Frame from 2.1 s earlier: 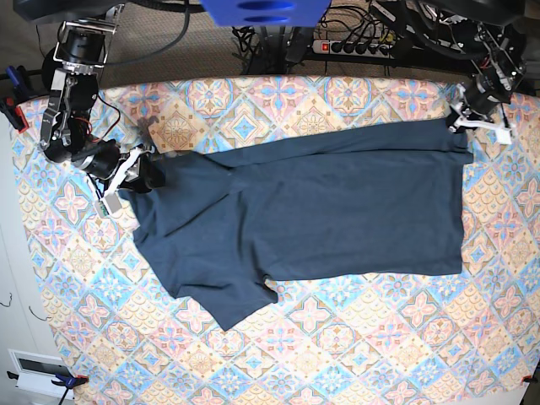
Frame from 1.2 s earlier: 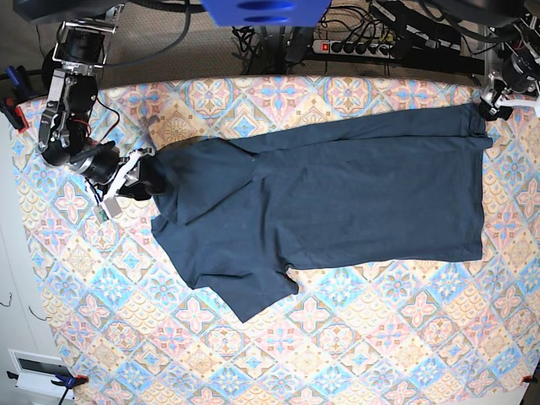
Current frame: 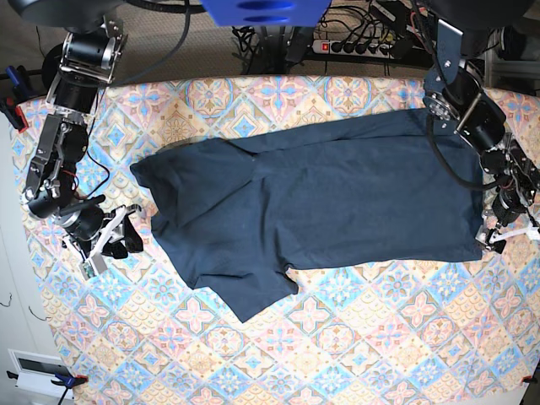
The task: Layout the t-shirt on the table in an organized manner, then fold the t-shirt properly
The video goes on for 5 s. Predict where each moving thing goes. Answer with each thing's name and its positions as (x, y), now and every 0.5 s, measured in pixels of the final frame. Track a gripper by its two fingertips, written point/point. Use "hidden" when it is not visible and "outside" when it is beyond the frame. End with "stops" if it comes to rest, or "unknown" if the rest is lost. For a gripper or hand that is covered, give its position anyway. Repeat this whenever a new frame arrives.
dark blue t-shirt: (321, 203) (321, 203) (321, 203) (319, 202) (318, 202) (317, 201) (317, 200) (316, 200) (316, 200) (312, 205) (309, 205)
robot's left gripper: (492, 219)/(479, 247) (468, 236)/(462, 248) (454, 244)/(453, 244) (456, 237)/(455, 237) (455, 227)/(455, 228) (453, 224)/(453, 224) (461, 219)/(461, 219) (461, 218)/(460, 218) (461, 218)/(460, 218) (461, 218)/(460, 218) (458, 221)/(457, 221)
robot's right gripper: (141, 238)/(128, 244) (141, 238)/(128, 243) (141, 256)/(128, 260) (183, 265)/(172, 272) (198, 271)/(187, 276) (194, 266)/(183, 270) (193, 256)/(182, 259) (176, 258)/(164, 261) (187, 251)/(177, 254) (187, 262)/(186, 263) (164, 263)/(163, 264)

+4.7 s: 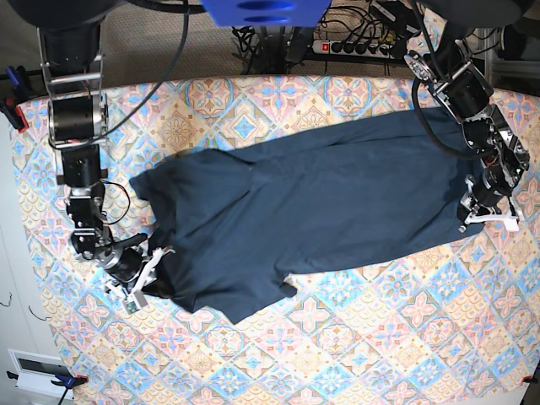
dark blue t-shirt: (309, 208) (309, 202) (302, 194) (295, 186) (288, 179) stops
robot's left gripper: (461, 218)/(460, 218) (469, 224)/(469, 224) (475, 191)/(474, 191) (470, 162)/(470, 162) (456, 144)/(453, 146) (475, 156)/(466, 167) (469, 162)/(461, 173) stops
robot's right gripper: (173, 283)/(172, 283) (154, 264)/(153, 264) (140, 259)/(139, 259) (134, 243)/(133, 244) (139, 215)/(138, 216) (108, 236)/(96, 243) (162, 267)/(152, 278) (170, 253)/(158, 263) (176, 241)/(163, 253) (190, 228)/(178, 240) (187, 230)/(185, 232)

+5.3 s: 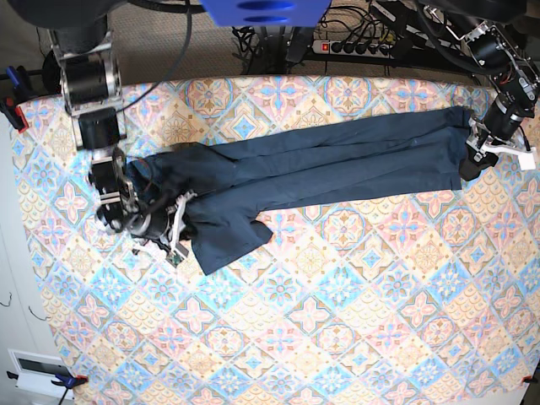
dark blue t-shirt: (287, 177) (288, 170) (293, 167) (294, 167) (294, 166) (294, 166) (294, 165) (294, 165) stops
robot's left gripper: (469, 163)/(460, 174) (469, 163)/(460, 174) (469, 163)/(461, 174) (481, 167)/(472, 177) (481, 166)/(472, 176) (475, 165)/(466, 175) (475, 165)/(466, 176) (477, 169)/(468, 180) (483, 157)/(458, 171) (469, 154)/(442, 167) (439, 157)/(437, 158)
robot's right gripper: (188, 229)/(188, 229) (161, 219)/(160, 220) (150, 172)/(149, 173) (143, 154)/(136, 161) (126, 217)/(117, 223) (165, 251)/(158, 257) (168, 180)/(161, 186) (167, 164)/(161, 169) stops

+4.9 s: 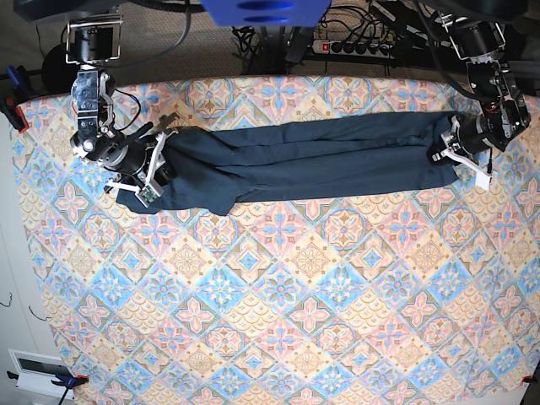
dark blue t-shirt: (294, 165) (314, 160) (297, 162) (283, 163) (273, 163) (270, 163) stops
robot's left gripper: (431, 154)/(429, 156) (475, 163)/(473, 164) (427, 171)/(425, 172) (376, 174)/(374, 175) (342, 174)/(340, 175) (349, 176)/(332, 181) (381, 162)/(364, 165) (328, 149)/(315, 145) (357, 159)/(344, 156) (359, 145)/(346, 142) (359, 144)/(346, 141)
robot's right gripper: (168, 165)/(161, 171) (177, 164)/(170, 170) (192, 173)/(185, 178) (190, 173)/(183, 179) (181, 170)/(173, 175) (181, 170)/(174, 176) (182, 171)/(174, 176) (181, 170)/(174, 176) (182, 172)/(175, 177) (154, 179)/(146, 184) (141, 150)/(126, 152)

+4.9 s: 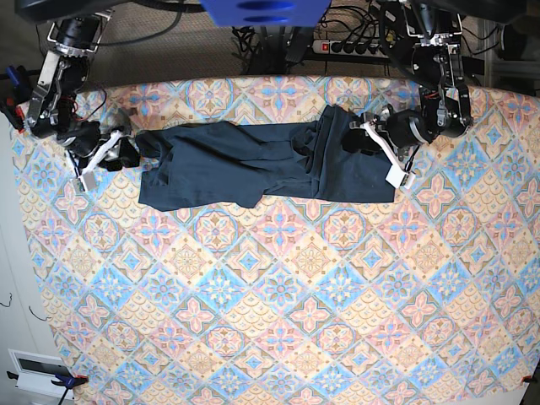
dark blue t-shirt: (268, 162) (268, 162) (268, 162) (268, 162) (262, 165) (232, 182) (256, 187) (300, 195) (306, 192) (305, 186) (304, 182)
robot's left gripper: (359, 144)/(346, 141) (359, 144)/(346, 141) (359, 145)/(347, 142) (360, 146)/(347, 143) (361, 152)/(348, 150) (350, 159)/(338, 157) (353, 158)/(341, 156) (359, 159)/(347, 158) (359, 160)/(348, 159) (359, 160)/(347, 159) (345, 148)/(341, 147)
robot's right gripper: (137, 155)/(123, 159) (138, 175)/(122, 179) (161, 178)/(143, 182) (173, 157)/(155, 161) (181, 157)/(178, 158) (132, 195)/(130, 195) (199, 194)/(196, 197) (290, 205)/(287, 209) (317, 158)/(312, 176) (314, 179)/(307, 199) (274, 191)/(266, 205)

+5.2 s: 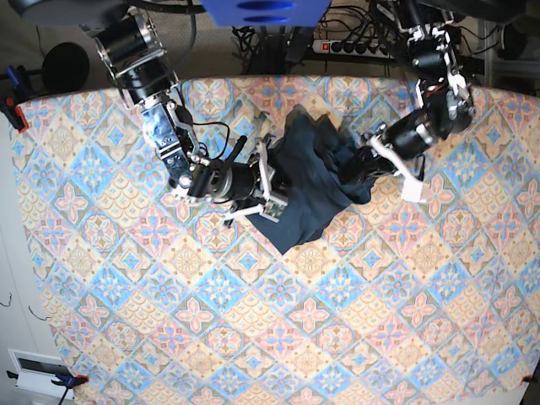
dark blue t-shirt: (304, 181) (305, 181) (305, 178) (305, 176) (305, 175) (304, 177) (304, 179) (304, 186) (303, 202) (302, 218) (302, 221)
robot's left gripper: (344, 175)/(343, 175) (380, 169)/(379, 169) (367, 202)/(366, 202) (309, 213)/(308, 213) (343, 192)/(342, 192) (360, 180)/(358, 180) (311, 143)/(309, 142) (325, 145)/(323, 145) (339, 194)/(338, 194) (360, 214)/(359, 214) (349, 177)/(348, 177)
robot's right gripper: (279, 179)/(275, 186) (289, 184)/(286, 190) (303, 118)/(301, 125) (264, 183)/(260, 190) (257, 191)/(253, 197) (264, 233)/(261, 239) (284, 240)/(284, 240) (276, 226)/(276, 226) (220, 203)/(220, 203) (193, 225)/(193, 225) (235, 241)/(234, 242)

